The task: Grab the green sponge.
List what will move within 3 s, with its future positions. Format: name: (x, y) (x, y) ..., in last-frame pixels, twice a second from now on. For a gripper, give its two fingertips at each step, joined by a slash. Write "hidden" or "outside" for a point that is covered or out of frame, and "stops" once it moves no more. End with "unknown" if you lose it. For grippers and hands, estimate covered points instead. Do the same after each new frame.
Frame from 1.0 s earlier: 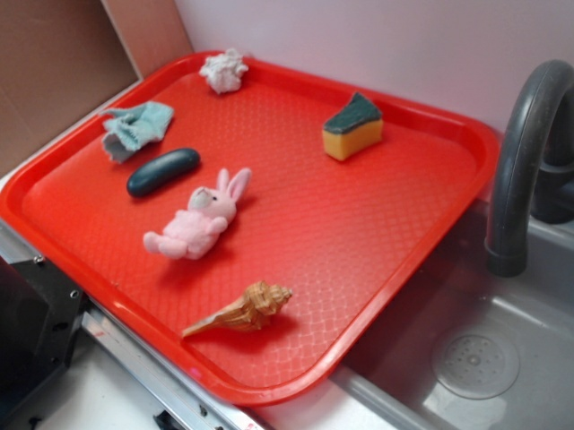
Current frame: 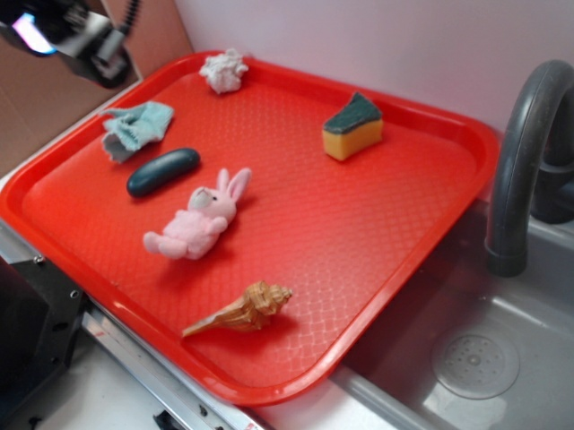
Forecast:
green and yellow sponge: (352, 127) (352, 127) (352, 127) (353, 127) (329, 109) (260, 67) (191, 24)
black robot gripper: (38, 56)/(109, 86) (177, 80)/(246, 117) (279, 98)/(347, 136) (321, 108)/(388, 141) (306, 104)/(373, 139) (242, 66)/(301, 95) (178, 29)/(230, 52)

